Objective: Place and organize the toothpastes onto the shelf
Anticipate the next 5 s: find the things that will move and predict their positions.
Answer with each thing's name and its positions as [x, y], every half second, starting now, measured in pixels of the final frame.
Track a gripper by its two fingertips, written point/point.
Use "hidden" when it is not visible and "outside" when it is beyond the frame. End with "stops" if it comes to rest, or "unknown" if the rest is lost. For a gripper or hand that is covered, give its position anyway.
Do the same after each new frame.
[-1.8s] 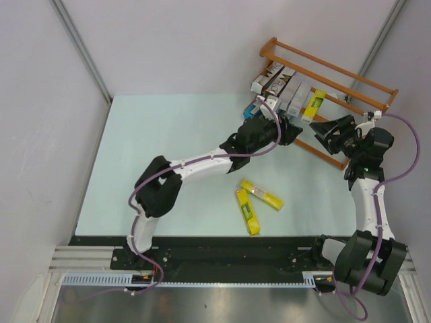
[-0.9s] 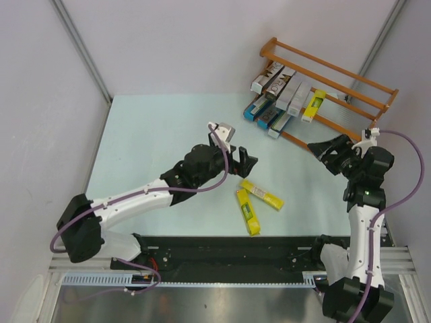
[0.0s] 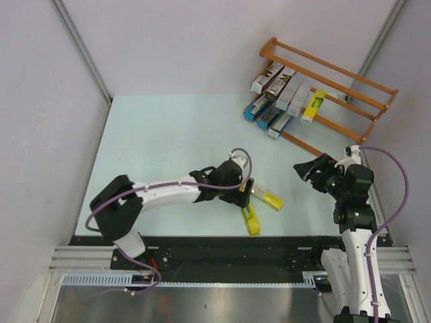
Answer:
yellow toothpaste box: [248, 212] [250, 212] [253, 211] [250, 209] [245, 205] [242, 203] [240, 201] [240, 201] [240, 201] [239, 203] [239, 205]
robot's left gripper: [228, 194]/[248, 202] [236, 202]/[255, 210] [246, 206]/[257, 210] [246, 207]/[252, 208] [249, 188]/[254, 190] [251, 173]/[255, 175] [243, 173]/[257, 179] [197, 180]/[213, 178] [196, 190]/[212, 188] [197, 194]/[212, 192] [197, 194]/[212, 192]
robot's right gripper: [296, 166]/[308, 173] [296, 166]/[309, 174] [296, 167]/[309, 175] [296, 168]/[309, 176] [294, 169]/[306, 176] [281, 173]/[291, 176] [264, 180]/[275, 181] [239, 204]/[253, 198] [232, 198]/[247, 191] [233, 204]/[242, 199] [236, 204]/[241, 201]

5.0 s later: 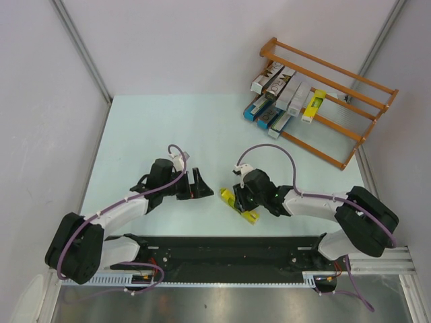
yellow toothpaste box: [239, 206] [242, 193] [250, 183] [249, 188] [249, 187] [248, 187] [249, 184] [249, 168] [251, 166] [253, 165] [260, 163]
robot's left gripper: [197, 194]/[212, 192] [201, 188]/[215, 187] [219, 185]/[228, 189] [243, 181]/[243, 183] [246, 179]/[244, 179] [245, 178]/[245, 179] [246, 176]/[246, 176] [247, 159]/[246, 160] [249, 154]/[249, 155] [250, 155]/[250, 156] [241, 151]/[248, 158]
robot's right gripper: [235, 205]/[240, 202] [238, 192]/[243, 191] [248, 182]/[251, 181] [247, 187]/[249, 185] [247, 186]/[248, 185] [246, 187]/[247, 186] [244, 187]/[249, 184] [254, 188]/[262, 182] [258, 191]/[265, 187] [258, 192]/[263, 190] [264, 190]/[269, 188]

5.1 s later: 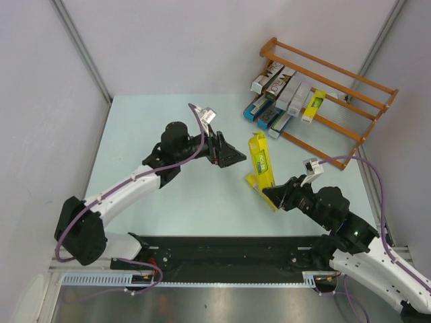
yellow toothpaste box: [261, 162] [260, 162] [266, 157] [300, 137] [314, 128] [323, 123] [326, 119] [325, 115] [324, 110] stops
robot's left gripper: [235, 150]/[246, 157] [208, 161]/[226, 169] [210, 164]/[228, 172] [212, 163]/[230, 171] [219, 163]/[236, 171] [221, 162]/[239, 169] [222, 164]/[239, 171] [237, 147]/[254, 155] [252, 149]/[268, 157] [250, 161]/[265, 169] [249, 168]/[264, 177]
robot's right gripper: [264, 189]/[269, 188] [261, 189]/[266, 189] [266, 181]/[271, 182] [297, 160]/[300, 162] [308, 150]/[310, 153] [315, 142]/[316, 146] [318, 136]/[318, 140] [321, 129]/[320, 134] [320, 122]/[319, 127] [317, 118]/[316, 123] [317, 110]/[315, 121]

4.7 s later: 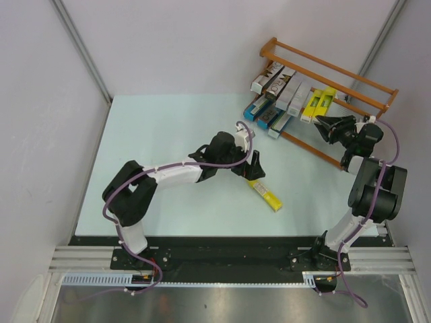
yellow toothpaste box: [263, 192] [263, 192] [263, 192] [263, 192] [263, 192] [263, 192] hidden hidden [264, 175] [254, 171] [251, 173]
robot's left gripper: [250, 166]/[265, 175] [249, 168]/[264, 177] [248, 165]/[263, 174] [237, 166]/[253, 174] [224, 167]/[239, 172] [221, 173]/[236, 178] [219, 176]/[233, 181] [221, 176]/[234, 181] [228, 170]/[236, 174] [240, 178]/[242, 172] [242, 178]/[242, 173]
robot's right gripper: [317, 116]/[316, 122] [317, 109]/[316, 123] [317, 117]/[321, 134] [288, 133]/[304, 144] [257, 181]/[279, 183] [258, 199]/[279, 198] [263, 199]/[280, 198] [266, 202]/[274, 202] [263, 194]/[270, 194] [250, 195]/[255, 193] [248, 195]/[252, 193]

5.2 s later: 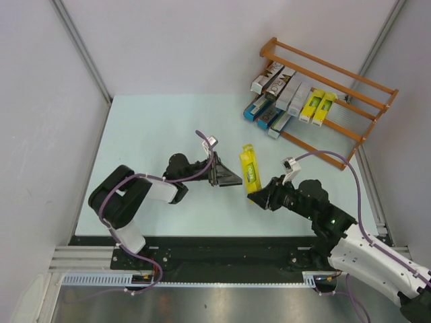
yellow toothpaste box: [251, 172] [244, 176] [240, 177] [240, 177] [241, 178] [242, 180] [249, 180] [262, 175] [283, 158] [306, 140] [323, 127]
robot's left gripper: [242, 182]/[242, 179] [246, 177]/[245, 176] [247, 175]/[247, 174] [248, 175]/[247, 174] [248, 175]/[248, 174] [248, 174]/[247, 173] [229, 161]/[243, 167] [203, 162]/[225, 168] [207, 165]/[228, 172] [214, 167]/[235, 175] [222, 163]/[242, 171]
robot's right gripper: [249, 195]/[253, 193] [243, 198]/[248, 196] [237, 200]/[242, 198] [240, 195]/[249, 193] [243, 198]/[249, 196] [244, 200]/[249, 199] [251, 199]/[256, 198] [261, 194]/[266, 195] [286, 172]/[290, 175] [306, 152]/[308, 156] [319, 139]/[320, 143]

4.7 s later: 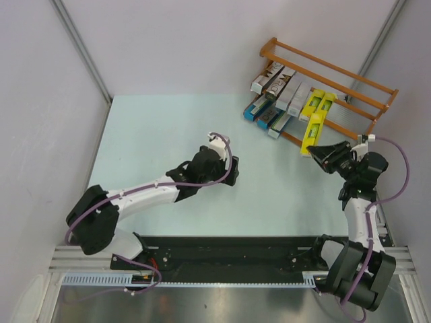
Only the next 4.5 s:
yellow toothpaste box: [312, 134] [325, 127] [332, 126] [332, 126] [320, 139] [314, 143] [313, 144] [314, 144] [315, 145] [318, 149]
robot's left gripper: [217, 165]/[238, 173] [224, 164]/[244, 171] [237, 153]/[257, 162] [264, 142]/[281, 153] [294, 140]/[296, 141] [289, 153]/[291, 154] [265, 162]/[278, 168] [262, 159]/[276, 165] stops
robot's right gripper: [309, 147]/[310, 150] [323, 138]/[324, 142] [328, 135]/[328, 139] [332, 129]/[331, 134] [334, 123]/[333, 132] [334, 127]/[334, 137] [316, 144]/[325, 156] [299, 155]/[307, 167] [299, 147]/[303, 157] [301, 155]/[302, 160]

